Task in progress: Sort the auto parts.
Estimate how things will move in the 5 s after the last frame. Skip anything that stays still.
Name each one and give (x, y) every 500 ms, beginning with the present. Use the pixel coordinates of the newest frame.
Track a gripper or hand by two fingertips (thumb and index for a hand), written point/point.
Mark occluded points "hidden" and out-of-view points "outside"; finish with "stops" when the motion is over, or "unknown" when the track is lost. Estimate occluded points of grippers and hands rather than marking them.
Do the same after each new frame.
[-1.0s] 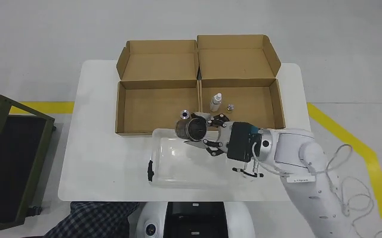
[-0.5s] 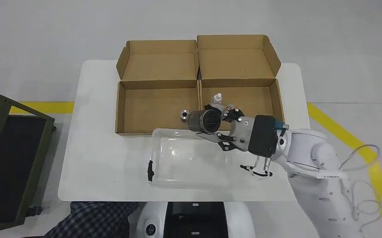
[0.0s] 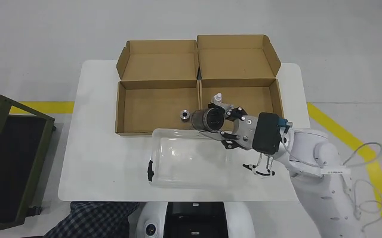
dark cylindrical metal sleeve: (208, 120) (193, 117) (178, 114) (169, 112) (169, 111) (170, 115) (171, 118) stops
human hand: outside outside outside (61, 220)/(34, 233) (67, 215)/(43, 226) (68, 215)/(44, 225) (67, 217)/(43, 229) (60, 221)/(36, 234) (56, 223)/(32, 237) outside outside
robot's right gripper: (201, 132)/(207, 109) (181, 142)/(185, 122) (166, 131)/(171, 113) (161, 115)/(167, 100) (161, 115)/(169, 102) (161, 117)/(168, 104) (163, 120)/(169, 108) (162, 123)/(170, 107) (153, 123)/(162, 101) (173, 133)/(192, 93) (212, 123)/(243, 87)

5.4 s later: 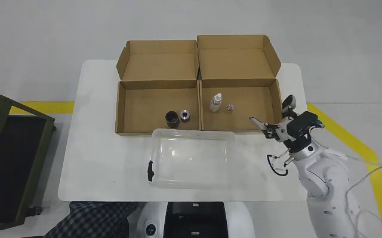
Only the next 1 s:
robot's right gripper: (248, 120)/(283, 96) (263, 129)/(299, 110) (264, 130)/(301, 111)

